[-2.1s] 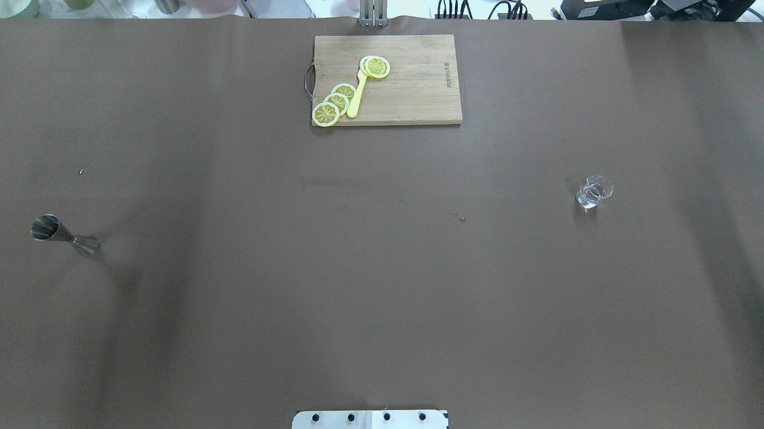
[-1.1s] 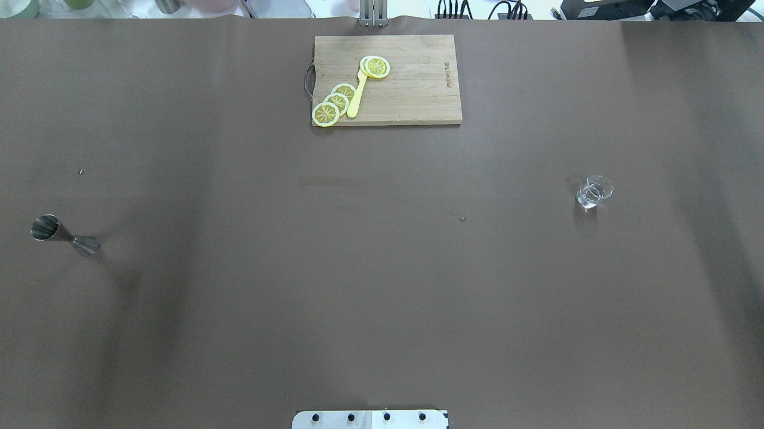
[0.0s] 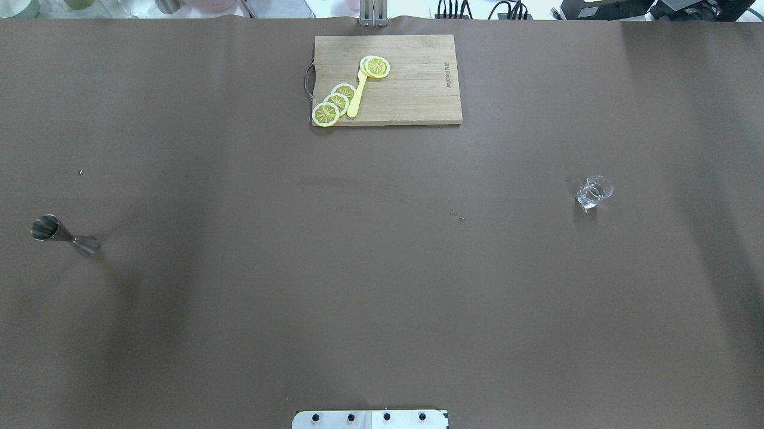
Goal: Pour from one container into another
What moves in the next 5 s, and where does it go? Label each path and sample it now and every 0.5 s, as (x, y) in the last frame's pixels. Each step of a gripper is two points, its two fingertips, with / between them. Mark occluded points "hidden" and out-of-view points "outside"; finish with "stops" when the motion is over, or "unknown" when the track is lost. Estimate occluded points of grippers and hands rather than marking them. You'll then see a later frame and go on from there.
robot's left gripper: outside outside outside outside outside outside outside outside outside outside outside/(2, 166)
robot's right gripper: outside outside outside outside outside outside (732, 180)/(763, 155) (685, 194)/(709, 165) (647, 191)/(673, 166) (620, 195)/(649, 170) (601, 195)/(627, 171)

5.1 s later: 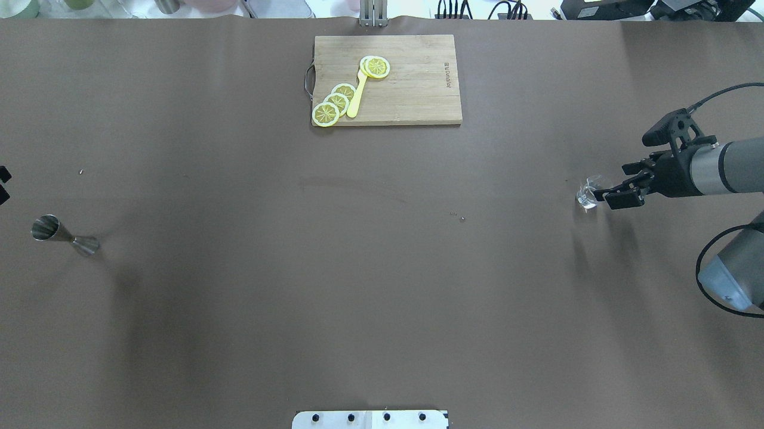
small clear glass cup: (594, 192) (594, 192) (594, 192) (594, 192) (594, 192) (594, 192) (594, 192) (594, 192) (594, 192) (591, 186) (585, 169)
robot's left gripper: outside/(6, 169) outside/(28, 189) outside/(47, 202) (18, 209)/(67, 209) (30, 212)/(79, 212) (40, 216)/(88, 215) (51, 218)/(97, 217) stops
robot's right gripper: (595, 196)/(621, 172) (581, 198)/(607, 174) (580, 203)/(603, 179) (581, 202)/(604, 176) (579, 208)/(602, 181) (577, 207)/(599, 181) (575, 207)/(594, 184) (574, 207)/(592, 186) (574, 204)/(586, 189) (570, 204)/(581, 189) (574, 190)/(585, 175)

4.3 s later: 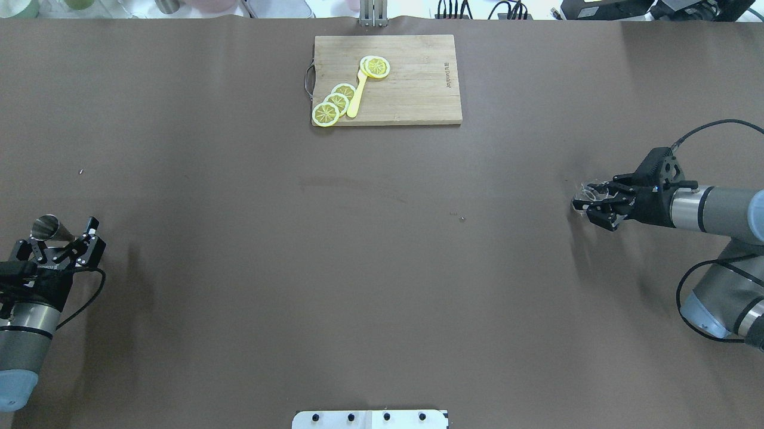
steel jigger: (64, 235) (64, 233) (63, 231) (63, 229) (61, 227) (77, 229) (106, 232) (143, 228) (178, 213) (247, 184) (317, 162)
small clear glass cup: (593, 193) (588, 176) (582, 160) (571, 144) (557, 130) (542, 127) (526, 132) (522, 126) (527, 121) (527, 123) (509, 134)
robot's left gripper: (54, 220)/(96, 219) (54, 222)/(97, 220) (61, 221)/(95, 220) (75, 218)/(84, 217) (74, 215)/(83, 215) (80, 212)/(90, 212) (113, 220)/(123, 221) (150, 223)/(159, 227) (207, 199)/(216, 204) (260, 176)/(268, 184) (324, 163)/(329, 171)
robot's right gripper: (572, 204)/(584, 189) (573, 199)/(584, 185) (568, 175)/(578, 161) (547, 157)/(558, 142) (533, 142)/(544, 128) (526, 146)/(537, 131) (512, 152)/(522, 136) (508, 144)/(519, 129) (517, 139)/(528, 124) (520, 140)/(531, 125) (500, 152)/(510, 136)

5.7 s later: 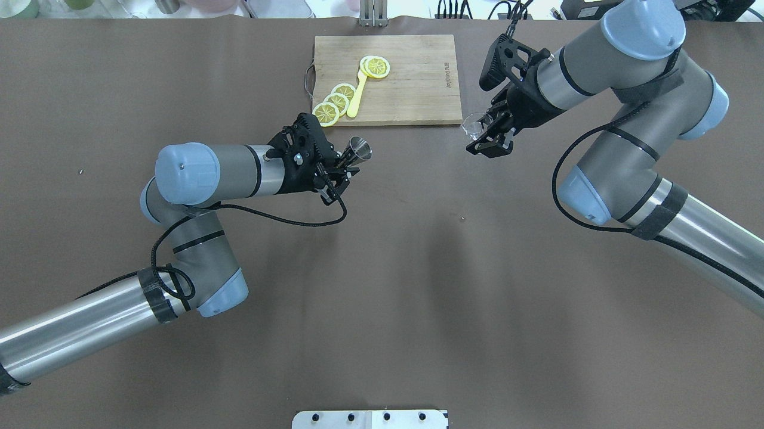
steel jigger: (352, 157) (355, 171) (358, 184) (380, 192) (394, 191) (401, 189) (406, 187) (411, 186) (413, 188) stops
small clear glass cup: (475, 129) (466, 138) (458, 148) (451, 156) (453, 161) (451, 168) (448, 176) (445, 182) (446, 180) stops
robot's left gripper: (356, 162)/(359, 170) (355, 173)/(357, 182) (358, 191)/(360, 200) (383, 200)/(385, 208) (396, 200)/(398, 208) (406, 196)/(408, 205) (412, 193)/(414, 202) (414, 193)/(416, 202) (418, 196)/(420, 205) stops
robot's right gripper: (469, 152)/(475, 131) (453, 156)/(458, 134) (451, 169)/(456, 147) (449, 182)/(454, 158) (451, 185)/(456, 161) (455, 199)/(458, 174) (451, 209)/(453, 184) (447, 206)/(449, 181) (448, 204)/(449, 178) (447, 200)/(447, 174) (447, 197)/(447, 171)

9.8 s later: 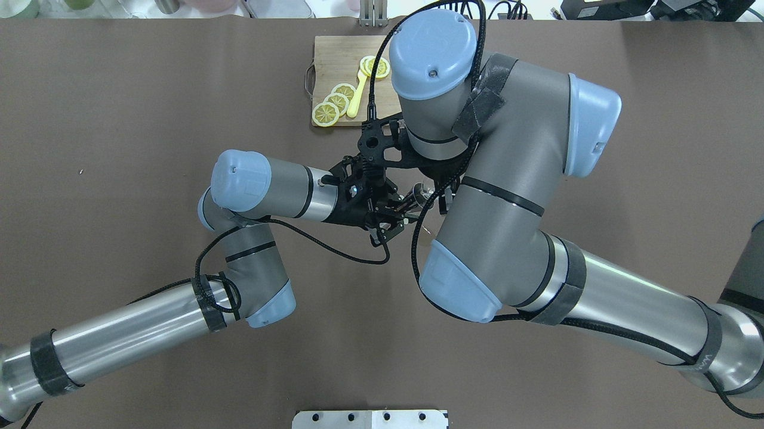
steel jigger: (414, 200) (414, 200) (414, 200) (413, 200) (408, 199) (387, 195) (355, 185) (319, 172) (277, 157) (234, 142) (191, 132)
small clear glass cup: (434, 191) (436, 188) (438, 184) (440, 172) (449, 165) (484, 155) (539, 144) (603, 140) (640, 148) (671, 158) (696, 168)
robot's left gripper: (418, 209)/(419, 219) (418, 210)/(420, 219) (418, 210)/(420, 219) (420, 209)/(421, 219) (415, 207)/(416, 217) (398, 201)/(399, 211) (368, 192)/(369, 202) (333, 177)/(337, 186) (311, 156)/(316, 165) (267, 131)/(273, 137) (211, 131)/(219, 135)
robot's right gripper: (449, 208)/(446, 182) (448, 208)/(445, 181) (451, 200)/(448, 173) (450, 191)/(449, 164) (452, 189)/(452, 160) (477, 178)/(481, 150) (540, 165)/(547, 139) (593, 161)/(601, 137) (633, 157)/(643, 136) (663, 168)/(674, 149) (678, 178)/(689, 160)

